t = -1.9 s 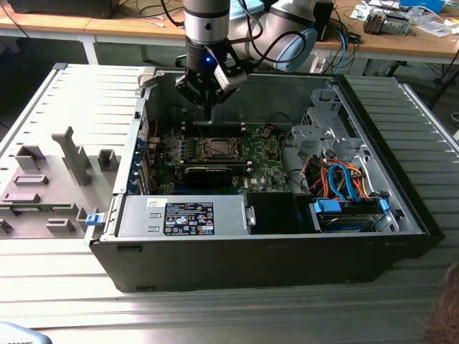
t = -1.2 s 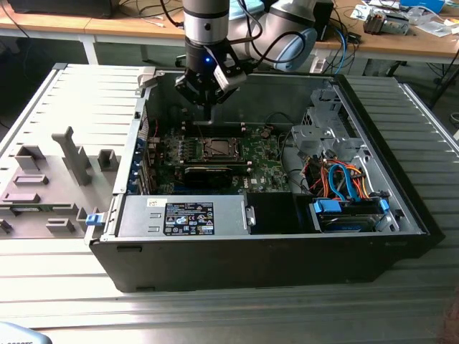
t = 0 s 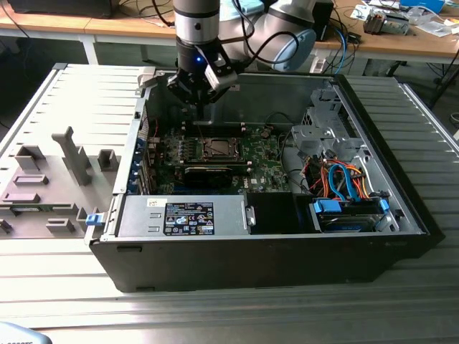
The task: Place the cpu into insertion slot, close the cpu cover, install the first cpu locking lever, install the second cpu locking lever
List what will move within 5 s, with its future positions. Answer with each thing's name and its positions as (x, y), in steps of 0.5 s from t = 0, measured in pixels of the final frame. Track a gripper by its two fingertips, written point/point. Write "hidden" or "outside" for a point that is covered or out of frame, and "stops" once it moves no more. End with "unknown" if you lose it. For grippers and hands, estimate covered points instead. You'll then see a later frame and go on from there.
gripper: (200, 119)/(200, 119) (194, 119)/(194, 119) (193, 117)/(193, 117) (191, 115)/(190, 115) (189, 117)/(188, 117) (190, 119)/(190, 119) (193, 119)/(193, 119) stops

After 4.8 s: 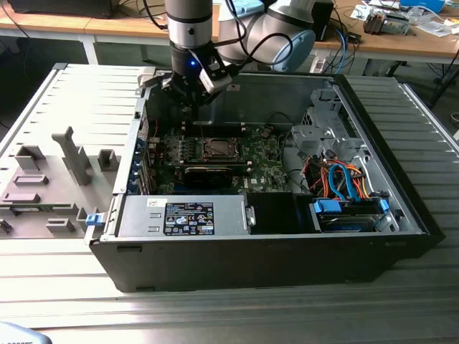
metal cpu locking lever: (202, 131) (202, 131) (203, 130) (203, 130) (203, 130) (205, 130) (207, 130) (213, 130) (217, 130) stops

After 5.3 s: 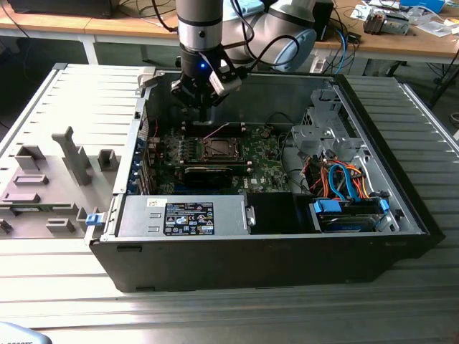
gripper: (203, 121)/(203, 121) (203, 122)/(203, 122) (203, 122)/(203, 122) (203, 123)/(203, 123) (203, 123)/(203, 123) (204, 123)/(203, 123) (204, 124)/(203, 124) (206, 126)/(206, 126) (209, 128)/(209, 128) (211, 130)/(210, 130) (211, 132)/(211, 132)

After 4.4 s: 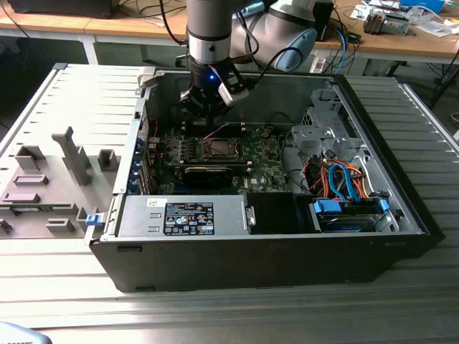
gripper: (211, 130)/(210, 130) (211, 131)/(211, 131) (211, 133)/(211, 133) (213, 134)/(213, 134) (215, 135)/(215, 135) (217, 136)/(217, 136) (219, 137)/(219, 137) (221, 138)/(220, 138) (222, 139)/(222, 139) (223, 139)/(223, 139) (227, 139)/(226, 139)

